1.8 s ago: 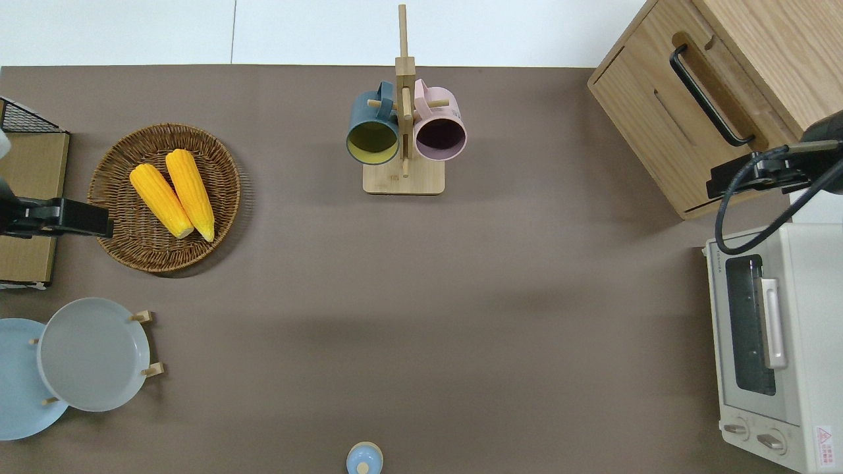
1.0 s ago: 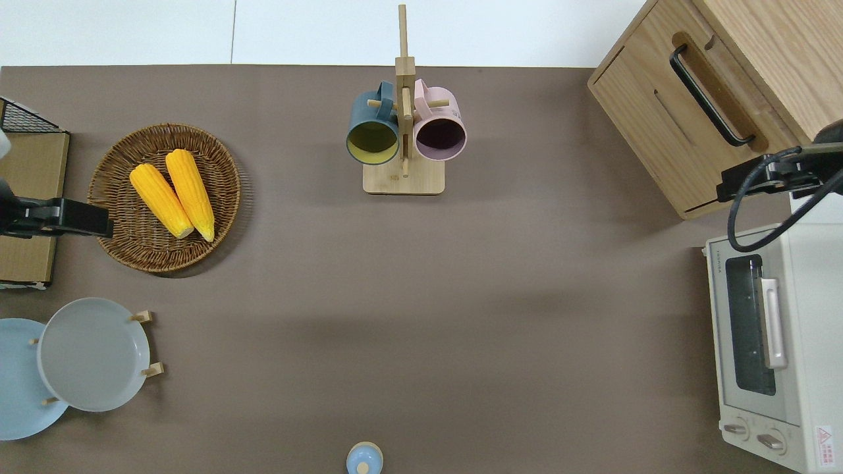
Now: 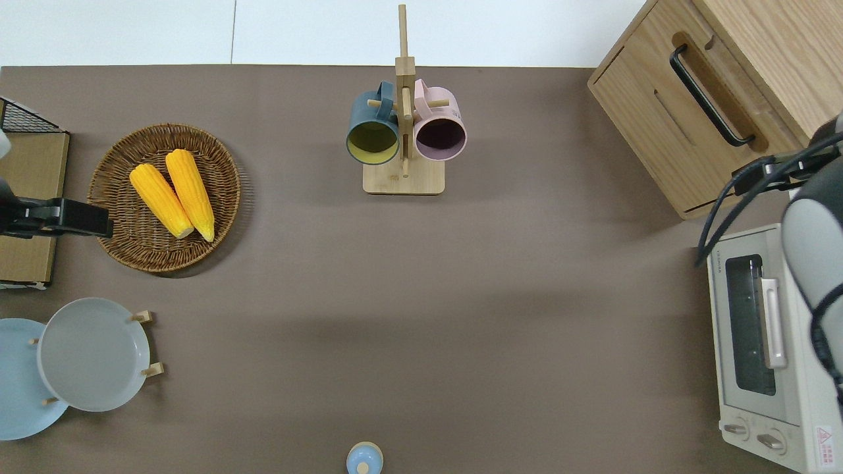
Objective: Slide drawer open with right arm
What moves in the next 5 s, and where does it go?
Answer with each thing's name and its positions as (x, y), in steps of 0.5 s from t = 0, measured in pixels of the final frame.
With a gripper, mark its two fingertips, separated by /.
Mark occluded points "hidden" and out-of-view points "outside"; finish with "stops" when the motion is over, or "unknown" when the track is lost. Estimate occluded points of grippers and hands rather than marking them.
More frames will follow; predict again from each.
wooden drawer with black handle: (794, 53) (794, 53) (794, 53) (794, 53) (794, 53) (794, 53) (794, 53) (794, 53) (794, 53) (785, 58) (769, 67)
right gripper: (735, 180)/(731, 190) (713, 166)/(710, 175) (823, 111)/(815, 120) (783, 90)/(776, 97) (746, 86)/(740, 92) (727, 92)/(723, 98) (722, 93)/(720, 98) (721, 92)/(718, 97) (720, 91)/(717, 96) (708, 97)/(706, 103) (690, 108)/(687, 114)

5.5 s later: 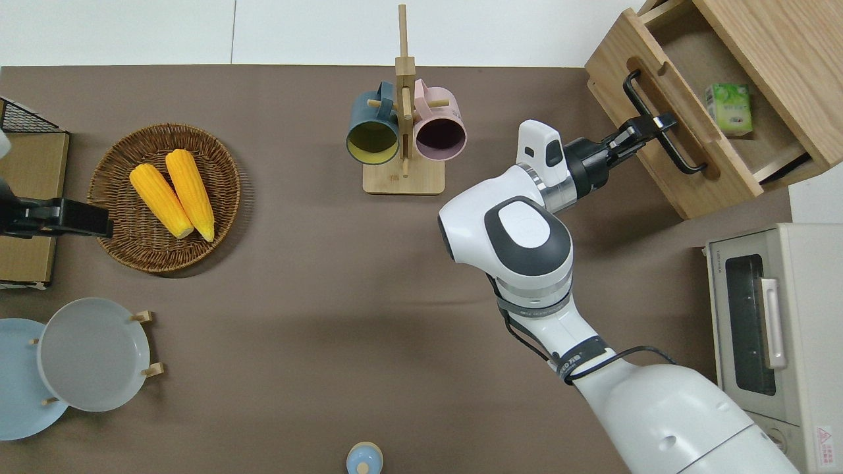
wooden drawer with black handle: (752, 76) (727, 92) (701, 109) (675, 127) (664, 134) (654, 140) stops
small green carton: (730, 109) (705, 124) (680, 141) (654, 157) (643, 165) (634, 171) stops
right gripper: (670, 120)/(668, 125) (643, 137)/(641, 142) (614, 154)/(613, 159) (586, 172)/(585, 177) (575, 180)/(573, 185) (565, 187)/(564, 192) (565, 185)/(564, 191) (561, 183)/(562, 190) (558, 191)/(559, 197) (551, 206)/(551, 211) (540, 219)/(541, 224)

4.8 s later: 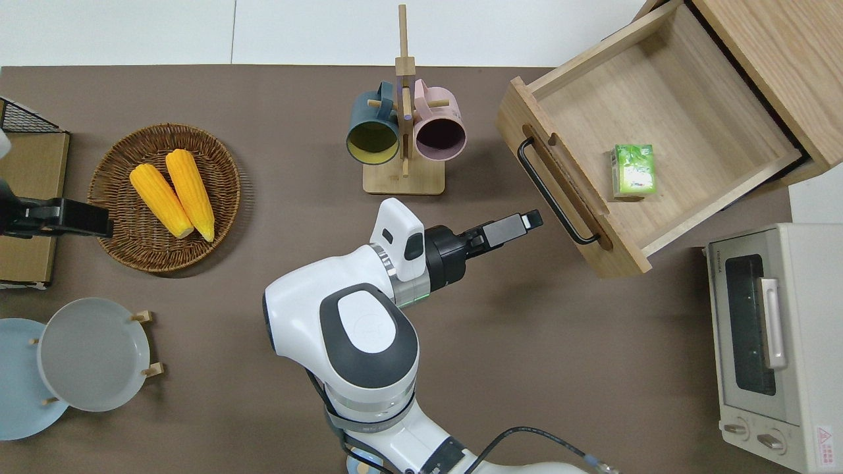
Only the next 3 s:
right gripper: (539, 216)/(540, 221) (546, 222)/(544, 227) (594, 213)/(590, 220) (598, 199)/(595, 207) (603, 180)/(601, 190) (648, 168)/(645, 177) (684, 176)/(681, 187)

